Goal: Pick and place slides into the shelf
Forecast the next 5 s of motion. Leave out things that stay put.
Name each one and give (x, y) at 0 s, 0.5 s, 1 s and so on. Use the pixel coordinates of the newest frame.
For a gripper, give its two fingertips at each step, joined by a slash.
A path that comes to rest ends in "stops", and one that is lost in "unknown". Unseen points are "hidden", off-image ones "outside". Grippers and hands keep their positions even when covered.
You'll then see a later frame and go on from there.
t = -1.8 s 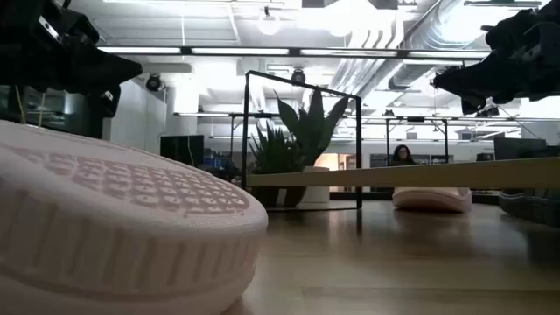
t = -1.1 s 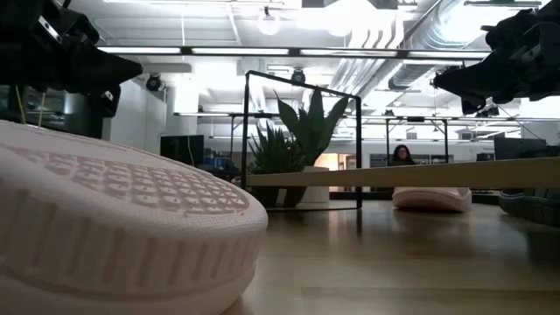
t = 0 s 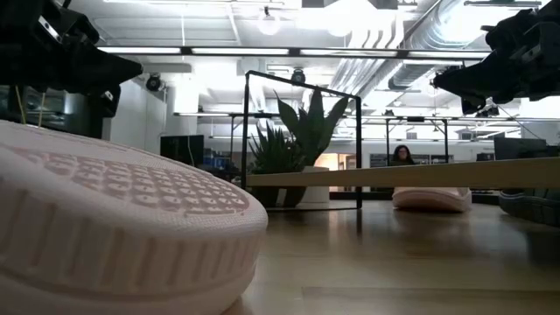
robot's right gripper: (434, 83)/(434, 83) (434, 83)/(434, 83) (434, 83)/(434, 83) (431, 85)/(431, 85) (431, 85)/(431, 85) (432, 84)/(432, 84) (428, 82)/(428, 82) (435, 37)/(435, 37) (445, 4)/(445, 4) (425, 42)/(425, 42) (424, 76)/(424, 77)

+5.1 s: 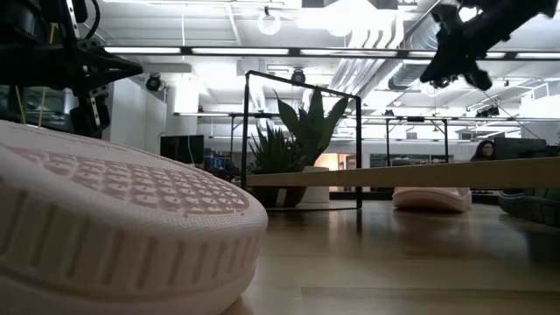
robot's right gripper: (420, 82)/(421, 83) (439, 120)/(447, 130) (437, 142)/(444, 155) (435, 146)/(443, 158) (436, 158)/(444, 170) (437, 164)/(446, 177) (435, 165)/(443, 177) (433, 167)/(440, 177) (436, 171)/(437, 172) (437, 172)/(437, 172) (435, 159)/(435, 159)

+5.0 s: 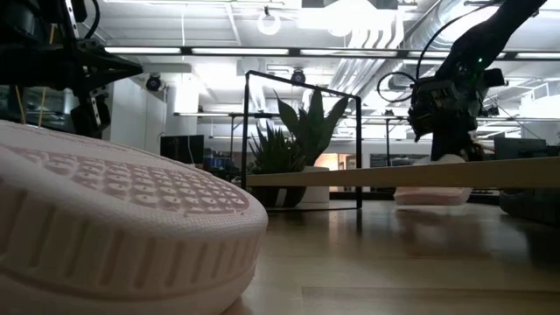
pink slide sandal: (434, 183) (439, 155) (445, 126) (439, 107) (413, 104) (375, 109) (342, 123) (328, 135) (326, 139) (327, 143) (327, 146)
robot's right gripper: (435, 159)/(435, 159) (445, 136)/(445, 136) (457, 101)/(457, 101) (441, 81)/(441, 81) (419, 68)/(419, 68) (375, 82)/(376, 82) (341, 94)/(341, 94) (327, 108)/(327, 108) (327, 112)/(327, 112) (325, 111)/(327, 115) (325, 113)/(330, 122)

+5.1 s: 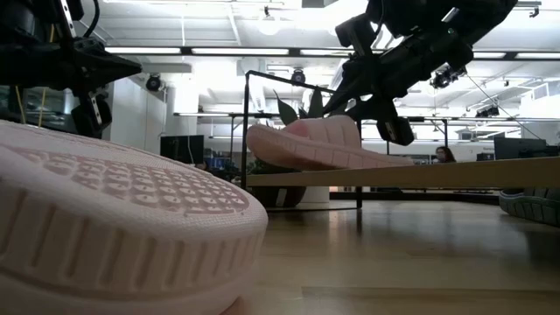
robot's left gripper: (146, 54)/(146, 54) (146, 54)/(146, 54) (146, 54)/(146, 54) (144, 52)/(144, 52) (115, 23)/(115, 23) (130, 1)/(130, 1) outside outside outside outside outside
robot's right gripper: (325, 113)/(330, 122) (324, 112)/(331, 127) (333, 115)/(342, 129) (364, 98)/(372, 111) (386, 43)/(391, 59) (399, 59)/(404, 73) (430, 52)/(433, 69) (469, 40)/(469, 60) (481, 32)/(478, 53) stops

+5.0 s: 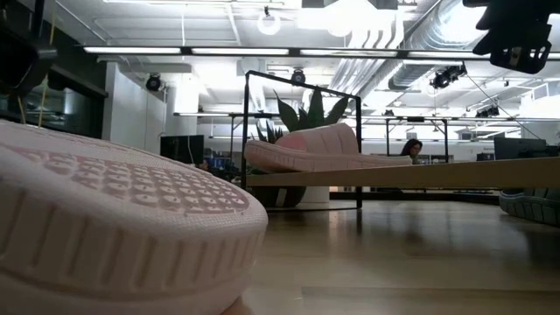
pink slide sandal: (114, 222) (114, 222) (114, 222) (116, 222) (129, 218) (157, 208) (172, 192) (162, 151) hidden hidden (363, 4)
robot's right gripper: (480, 31)/(477, 51) (479, 35)/(477, 55) (478, 36)/(476, 55) (479, 42)/(477, 60) (479, 45)/(477, 63) (480, 46)/(478, 63) (480, 46)/(478, 63) (475, 47)/(474, 64) (475, 47)/(474, 64) (476, 50)/(475, 67) (476, 51)/(476, 68)

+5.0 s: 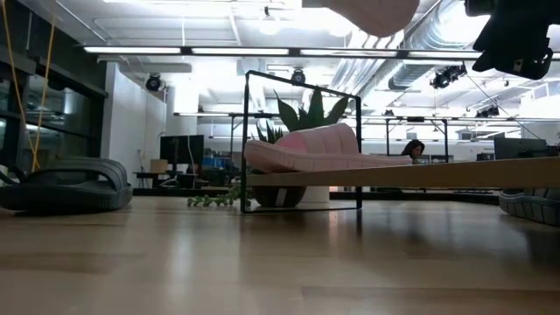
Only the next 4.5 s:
pink slide sandal: (363, 4) (376, 2) (370, 1) (364, 0) (363, 3) (366, 7) (373, 17) (385, 36) (411, 65) (400, 83)
robot's left gripper: outside outside outside outside outside outside outside outside (326, 29)/(326, 31) (328, 41)/(328, 43)
robot's right gripper: (476, 51)/(476, 68) (473, 52)/(473, 68) (470, 45)/(470, 62) (462, 27)/(463, 44) (458, 25)/(459, 42) (458, 1)/(458, 19) outside/(461, 12) outside/(462, 13) stops

